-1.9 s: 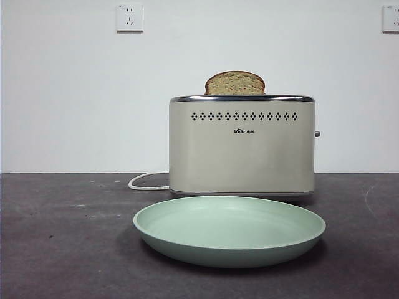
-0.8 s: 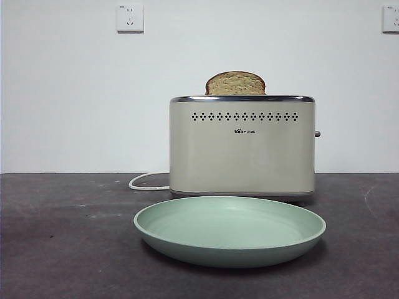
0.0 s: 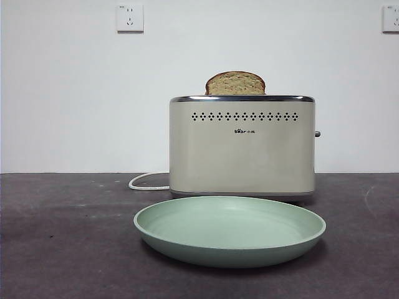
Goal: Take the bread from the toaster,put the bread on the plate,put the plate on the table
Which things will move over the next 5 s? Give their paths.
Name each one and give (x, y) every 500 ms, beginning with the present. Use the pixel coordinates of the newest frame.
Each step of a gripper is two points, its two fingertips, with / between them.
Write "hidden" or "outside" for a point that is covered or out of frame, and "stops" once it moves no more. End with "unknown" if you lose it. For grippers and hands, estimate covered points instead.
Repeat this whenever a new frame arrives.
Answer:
slice of bread: (235, 105) (235, 105) (235, 105) (235, 105) (235, 105) (235, 105) (236, 105) (237, 103) (241, 70) (232, 6) hidden
left gripper: outside outside outside outside (183, 47)/(213, 31) (205, 73)/(233, 68) (217, 81)/(228, 80) (219, 80)/(222, 80) (223, 46)/(225, 45) outside outside

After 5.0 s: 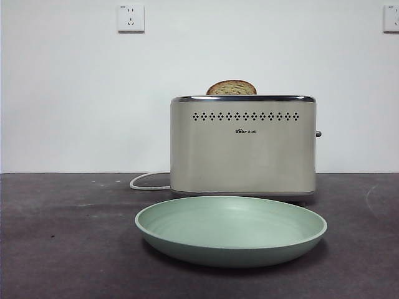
slice of bread: hidden hidden hidden hidden hidden (196, 1) (199, 55) (194, 79) (204, 56) (217, 86) (219, 173)
light green plate: (229, 231) (229, 231) (229, 231) (227, 224) (216, 191) (196, 58) (201, 83) (200, 89) (201, 71) (216, 97) (223, 178)
left gripper: outside outside outside outside outside outside (174, 11)/(186, 2) (149, 58)/(173, 36) (134, 19)/(157, 5) outside outside
right gripper: outside (317, 88)/(372, 138) (284, 169)/(340, 205) (283, 205)/(318, 226) (284, 188)/(289, 189) (277, 78)/(282, 81) (281, 84)/(286, 86) (280, 80)/(285, 82) (283, 76)/(289, 79) (292, 93)/(297, 96) (292, 166)/(297, 167)

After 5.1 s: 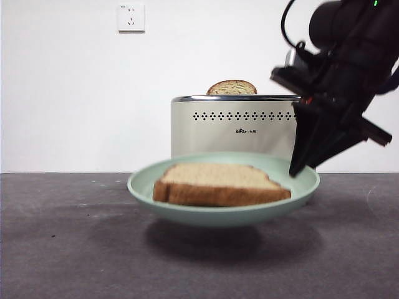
slice of bread: (219, 185) (221, 223) stops
light green plate: (223, 189) (226, 228) stops
right gripper: (292, 176)/(297, 177) (292, 212)/(304, 216) (284, 151)/(324, 176) (304, 0)/(350, 49) outside outside outside outside outside outside outside

